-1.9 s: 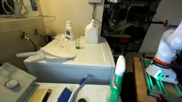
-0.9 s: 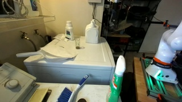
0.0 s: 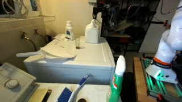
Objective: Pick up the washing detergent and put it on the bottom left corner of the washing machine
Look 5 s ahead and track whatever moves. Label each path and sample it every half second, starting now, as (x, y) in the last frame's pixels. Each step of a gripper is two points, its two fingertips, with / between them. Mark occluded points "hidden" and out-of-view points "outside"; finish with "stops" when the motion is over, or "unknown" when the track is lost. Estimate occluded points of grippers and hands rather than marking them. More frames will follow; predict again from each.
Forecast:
gripper: (102, 18)/(96, 19) (101, 18)/(95, 19) (98, 19)/(91, 19) (97, 19)/(90, 18) (97, 19)/(90, 18) (97, 20)/(90, 19) (95, 23)/(91, 22) (95, 24)/(94, 24) (97, 25)/(97, 25) (96, 25)/(96, 25) (95, 26)/(95, 26)

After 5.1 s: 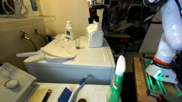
large white detergent jug: (95, 35) (94, 36) (97, 37) (101, 39) (101, 40) (101, 40) (100, 39) (102, 40) (103, 42) (101, 45) (99, 45)
gripper: (95, 26)/(95, 26) (95, 26)/(95, 26) (98, 26)/(98, 26) (101, 28)/(101, 28) (100, 28)/(100, 28) (100, 29)/(100, 29) (100, 28)/(100, 28) (101, 29)/(101, 29) (103, 31)/(103, 31) (100, 33)/(100, 33) (96, 26)/(96, 26)

